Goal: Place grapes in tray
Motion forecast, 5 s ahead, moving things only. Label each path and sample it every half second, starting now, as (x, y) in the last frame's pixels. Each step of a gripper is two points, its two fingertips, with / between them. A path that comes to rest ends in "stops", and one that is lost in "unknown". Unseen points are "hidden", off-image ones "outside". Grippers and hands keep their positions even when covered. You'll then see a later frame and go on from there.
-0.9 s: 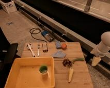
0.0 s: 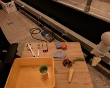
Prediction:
robot's right gripper: (93, 65)/(91, 54) (93, 65)/(91, 54) (93, 65)/(91, 54) (93, 65)/(91, 53) (85, 65)/(82, 53) (75, 62)/(74, 51) (73, 62)/(72, 51) (70, 63)/(70, 53) (66, 67)/(65, 57) (67, 67)/(66, 58) (66, 65)/(66, 60)

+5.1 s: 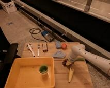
bunch of dark red grapes: (68, 63) (67, 63) (65, 55) (61, 50) (60, 50) (55, 51) (43, 54) (33, 57) (29, 59) (24, 64) (23, 68)
robot's right gripper: (66, 65)/(66, 61) (66, 62)/(66, 61) (66, 54)/(66, 54) (60, 49)/(60, 48) (60, 49)/(60, 48) (56, 49)/(56, 49) (44, 52)/(43, 51) (34, 56)/(34, 55) (34, 56)/(33, 55) (24, 64)/(23, 63) (26, 71)/(21, 65)

